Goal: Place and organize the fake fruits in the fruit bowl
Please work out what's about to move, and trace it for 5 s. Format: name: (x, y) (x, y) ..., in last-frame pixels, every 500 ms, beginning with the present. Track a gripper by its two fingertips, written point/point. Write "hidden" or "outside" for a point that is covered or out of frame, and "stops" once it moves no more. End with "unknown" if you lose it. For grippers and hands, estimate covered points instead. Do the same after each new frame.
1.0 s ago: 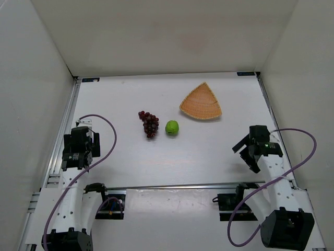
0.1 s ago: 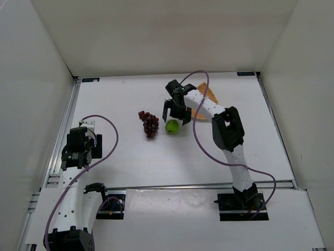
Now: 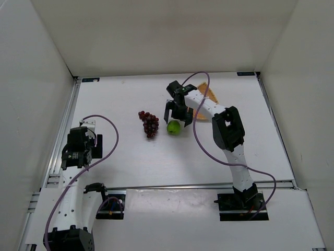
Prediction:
green apple: (174, 128) (176, 131) (209, 105) (201, 102) (200, 103) (200, 102) (199, 102) (199, 102) (203, 103) (207, 104) (207, 104)
bunch of dark red grapes: (149, 123) (149, 123) (149, 123) (149, 123) (150, 123) (158, 110) (185, 91) (193, 98) (195, 103) stops
robot's left gripper: (76, 151)/(96, 151) (83, 145)/(101, 148) (118, 114)/(132, 124) (138, 117)/(151, 125) (145, 126)/(156, 132) (154, 110)/(159, 114) (184, 89)/(188, 93) (192, 94)/(199, 100) (195, 98)/(205, 108) (197, 93)/(208, 104) (155, 96)/(169, 107)
robot's right gripper: (168, 124)/(184, 126) (171, 130)/(182, 132) (205, 101)/(216, 105) (208, 99)/(224, 106) (229, 97)/(247, 106) (240, 94)/(258, 105) (242, 97)/(259, 108) (244, 97)/(262, 107) (244, 98)/(263, 108) (244, 98)/(263, 108) (234, 113)/(250, 124)

